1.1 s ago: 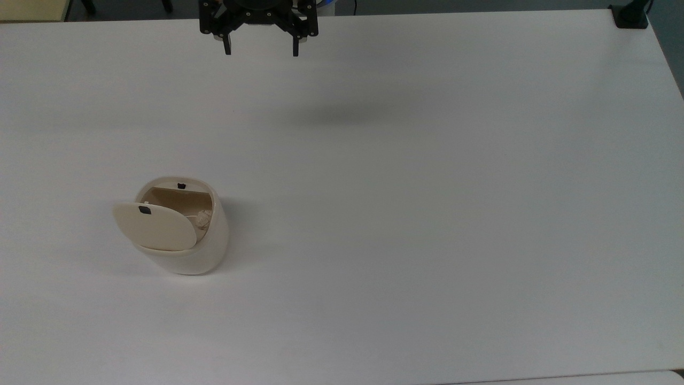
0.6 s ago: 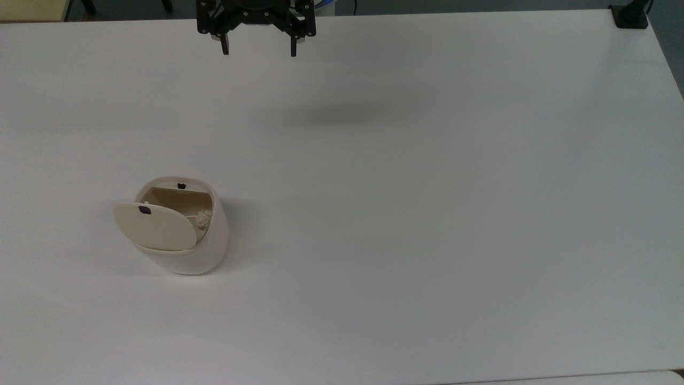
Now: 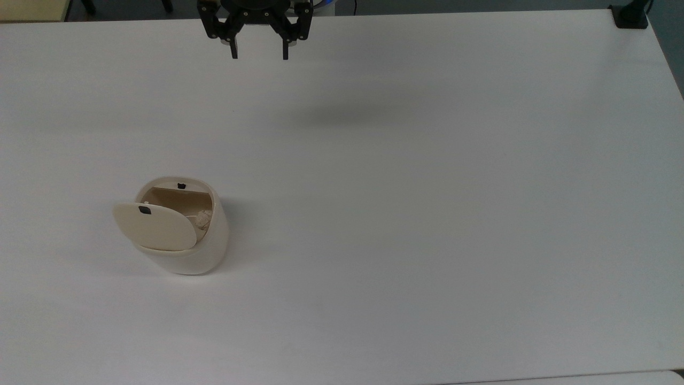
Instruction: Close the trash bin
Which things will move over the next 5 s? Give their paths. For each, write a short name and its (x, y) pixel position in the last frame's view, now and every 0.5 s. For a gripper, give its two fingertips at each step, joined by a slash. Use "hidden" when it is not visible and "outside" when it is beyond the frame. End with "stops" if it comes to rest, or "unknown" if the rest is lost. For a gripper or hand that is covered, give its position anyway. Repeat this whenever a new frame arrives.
cream trash bin lid: (156, 227) (156, 227) (156, 227) (156, 227) (156, 227) (156, 227) (156, 227) (156, 227) (160, 223) (169, 216) (172, 215)
gripper: (237, 54)/(285, 55) (261, 58)/(262, 58) (259, 64)/(259, 64) (226, 92)/(227, 92) (183, 134)/(184, 134) (167, 193)/(168, 193) (135, 208)/(136, 208) (141, 229)/(141, 229) (136, 218)/(137, 218) (160, 201)/(161, 201) (168, 199)/(168, 199)

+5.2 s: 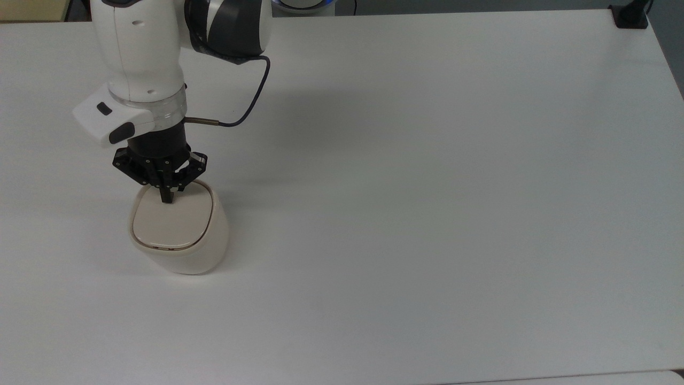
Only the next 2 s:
gripper: (168, 200)/(169, 200) (170, 200)/(170, 200) (232, 151)/(233, 151) (258, 91)/(260, 91) (229, 58)/(271, 60)

